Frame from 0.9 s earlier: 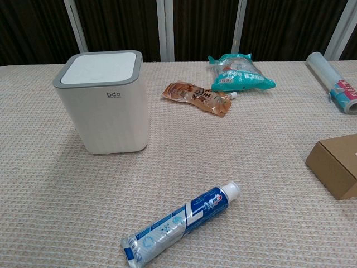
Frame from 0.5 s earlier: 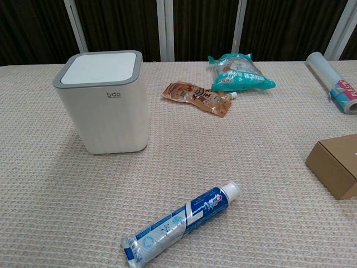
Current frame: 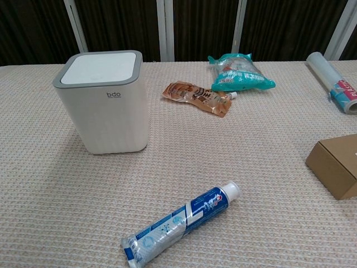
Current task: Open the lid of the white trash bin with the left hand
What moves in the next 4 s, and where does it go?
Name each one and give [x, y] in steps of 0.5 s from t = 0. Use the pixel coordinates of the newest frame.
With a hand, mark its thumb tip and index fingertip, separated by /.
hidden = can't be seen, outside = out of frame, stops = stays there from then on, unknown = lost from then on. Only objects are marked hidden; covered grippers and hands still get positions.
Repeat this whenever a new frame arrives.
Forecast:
white trash bin lid: [100, 68] [100, 68] [100, 68] [100, 68] [100, 68] [101, 68] [100, 68] [100, 37] [101, 37]
left robot hand: outside outside [0, 27]/[30, 25] [43, 47]/[76, 47] [72, 69]/[105, 69] [82, 76]/[111, 77] [81, 74]/[108, 75] [44, 36]/[59, 0] outside

